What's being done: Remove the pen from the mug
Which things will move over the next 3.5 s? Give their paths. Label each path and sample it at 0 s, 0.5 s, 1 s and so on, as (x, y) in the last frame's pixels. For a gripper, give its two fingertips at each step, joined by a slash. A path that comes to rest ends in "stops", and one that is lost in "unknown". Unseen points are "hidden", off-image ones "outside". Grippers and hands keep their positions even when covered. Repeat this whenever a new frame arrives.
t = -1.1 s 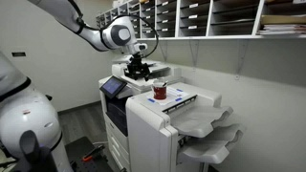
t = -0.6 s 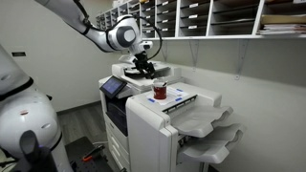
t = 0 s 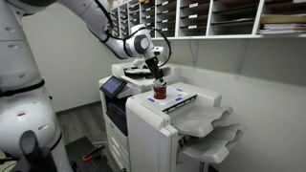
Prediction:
pen: (162, 89) (162, 89) (161, 89) (161, 87) (162, 81) (165, 77) (169, 80) (167, 94)
gripper: (162, 82)/(158, 79) (165, 85)/(160, 83) (165, 87)/(161, 85) (163, 88)/(162, 87) (164, 76)/(163, 76) (172, 74)/(172, 73) (174, 79)/(173, 78) (173, 93)/(172, 92)

